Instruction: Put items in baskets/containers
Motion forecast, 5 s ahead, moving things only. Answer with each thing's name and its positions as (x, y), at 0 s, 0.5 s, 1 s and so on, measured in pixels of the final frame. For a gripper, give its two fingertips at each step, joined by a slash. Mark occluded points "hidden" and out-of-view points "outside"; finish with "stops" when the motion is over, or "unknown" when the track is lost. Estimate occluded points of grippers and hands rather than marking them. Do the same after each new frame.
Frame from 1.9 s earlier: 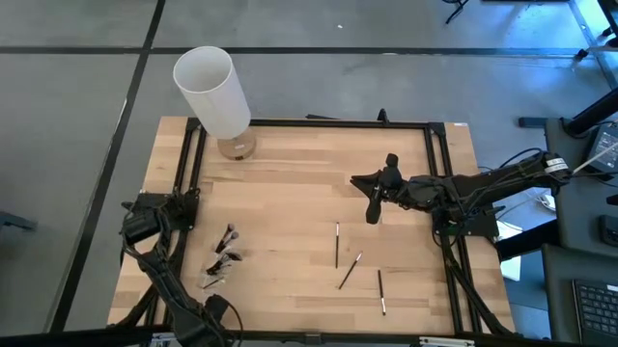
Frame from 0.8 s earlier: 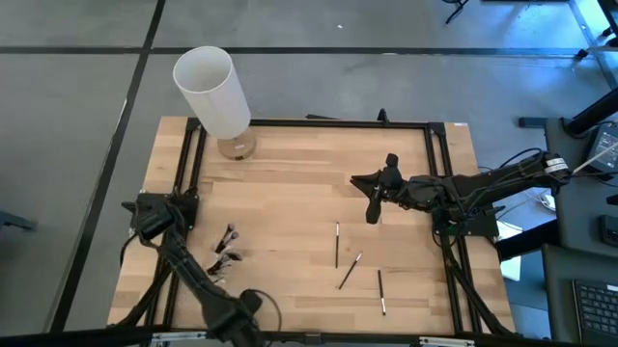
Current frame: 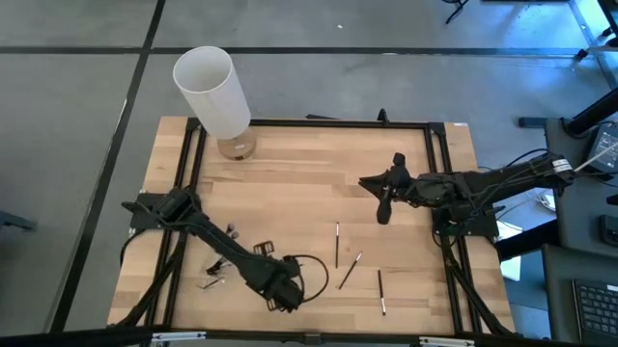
thin black makeup brush: hidden (300, 249) (313, 235) (321, 231) (322, 228) (321, 221) (322, 211) (323, 217) (333, 206) (339, 204) (343, 203)
robot's left gripper: (275, 273)/(276, 275) (294, 244)/(293, 245) (307, 225)/(307, 226) (318, 222)/(317, 223) (319, 221)/(319, 222) (320, 217)/(318, 220) (297, 209)/(301, 222) (298, 216)/(304, 228) (304, 206)/(309, 218) (325, 202)/(328, 215) (335, 193)/(339, 206)
robot's right gripper: (359, 182)/(360, 179) (354, 202)/(354, 200) (335, 221)/(334, 217) (325, 235)/(323, 229) (320, 238)/(319, 235) (317, 229)/(317, 229) (314, 216)/(314, 215) (315, 218)/(315, 217) (324, 206)/(324, 205) (335, 201)/(335, 200) (335, 204)/(335, 203)

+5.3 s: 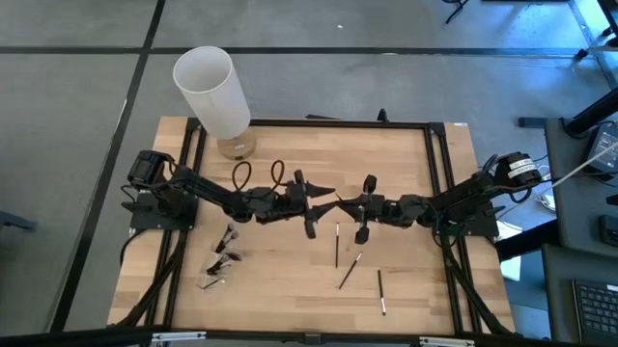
thin black makeup brush: (343, 203) (343, 204) (343, 204) (343, 204) (337, 204) (295, 219) (245, 283) hidden hidden hidden (211, 284)
robot's left gripper: (336, 191)/(339, 202) (338, 193)/(339, 199) (339, 196)/(339, 200) (339, 194)/(340, 198) (339, 197)/(339, 199) (299, 212)/(299, 213) (255, 277)/(255, 278) (223, 275)/(223, 276) (227, 276)/(227, 277) (224, 272)/(226, 279) (258, 234)/(263, 243)
robot's right gripper: (335, 204)/(335, 203) (334, 206)/(334, 205) (334, 207)/(334, 206) (334, 206)/(334, 205) (334, 206)/(335, 202) (339, 229)/(337, 218) (342, 225)/(341, 215) (343, 226)/(341, 215) (343, 226)/(341, 215) (343, 226)/(342, 215) (342, 196)/(345, 186)

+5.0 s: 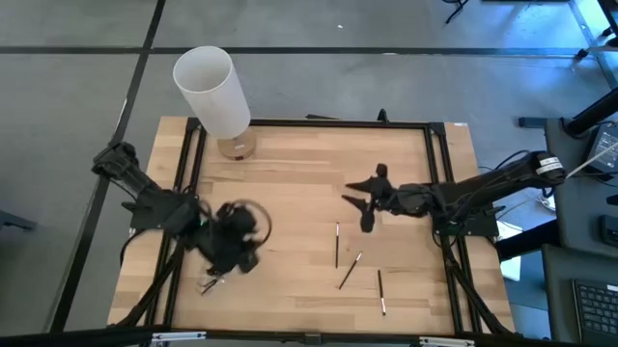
black makeup brush with silver tip: (337, 245) (337, 245) (337, 245) (337, 245) (337, 245) (337, 245) (336, 248) (332, 249) (322, 245) (305, 241) (275, 246)
robot's left gripper: (258, 234)/(263, 243) (330, 220)/(336, 226) (344, 226)/(350, 231) (358, 216)/(363, 221) (345, 214)/(350, 217) (342, 227)/(348, 230) (335, 233)/(340, 236) (331, 233)/(336, 237) (327, 238)/(328, 239) (319, 225)/(320, 226) (292, 228)/(293, 229)
robot's right gripper: (342, 196)/(345, 186) (391, 171)/(398, 164) (401, 165)/(409, 159) (402, 161)/(411, 155) (413, 157)/(422, 152) (417, 159)/(426, 154) (417, 159)/(425, 154) (416, 160)/(425, 155) (416, 160)/(424, 155) (416, 160)/(424, 155) (413, 164)/(421, 159)

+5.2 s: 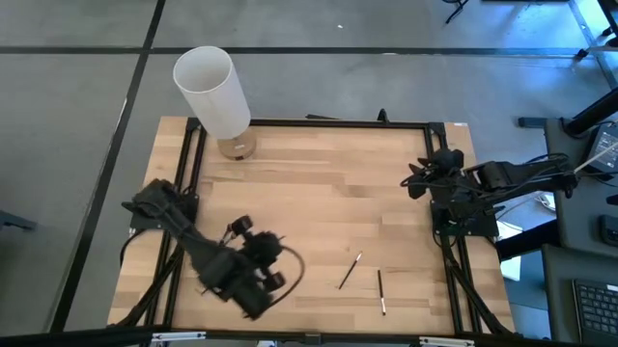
black makeup brush with silver tip: (264, 248) (214, 262) (209, 275) (209, 277) (211, 280) stops
robot's left gripper: (277, 239)/(278, 241) (233, 251)/(234, 252) (227, 267)/(228, 269) (224, 270)/(225, 272) (229, 253)/(234, 260) (284, 209)/(290, 215) (355, 237)/(358, 241) (364, 239)/(367, 243) (360, 250)/(362, 254) (358, 256)/(362, 261) (350, 255)/(352, 259)

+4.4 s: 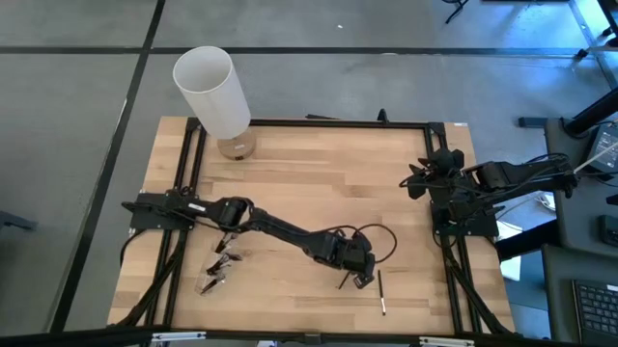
black makeup brush with silver tip: (351, 271) (351, 271) (337, 255) hidden hidden (222, 255) (218, 266) stops
robot's left gripper: (359, 256)/(362, 260) (353, 255)/(356, 260) (347, 249)/(347, 250) (306, 220)/(307, 221) (266, 229)/(267, 230) (232, 251)/(233, 252) (231, 267)/(231, 268) (225, 268)/(225, 269) (224, 270)/(225, 271) (228, 265)/(229, 270) (233, 249)/(237, 256)
robot's right gripper: (410, 165)/(418, 160) (410, 165)/(418, 160) (409, 166)/(418, 161) (409, 167)/(417, 161) (405, 169)/(413, 164) (405, 169)/(413, 164) (404, 169)/(412, 164) (402, 171)/(410, 166) stops

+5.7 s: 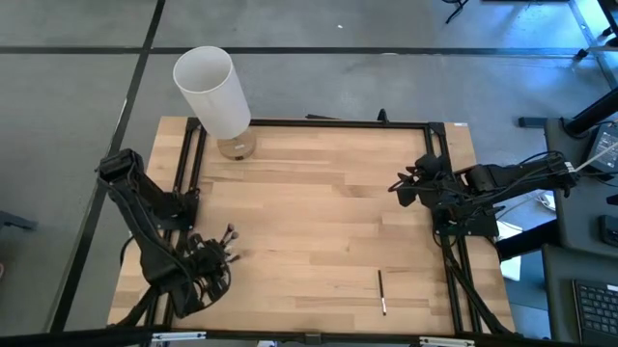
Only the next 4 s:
robot's left gripper: (224, 260)/(228, 267) (239, 244)/(244, 252) (321, 238)/(321, 248) (372, 249)/(368, 257) (394, 280)/(388, 287) (388, 285)/(382, 290) (381, 257)/(376, 265) (343, 236)/(343, 240) (318, 212)/(319, 216)
robot's right gripper: (399, 173)/(406, 168) (398, 173)/(406, 168) (398, 186)/(404, 179) (403, 185)/(409, 178) (408, 181)/(415, 175) (407, 193)/(414, 188) (391, 196)/(397, 191) (384, 215)/(388, 209) (378, 248)/(382, 245)

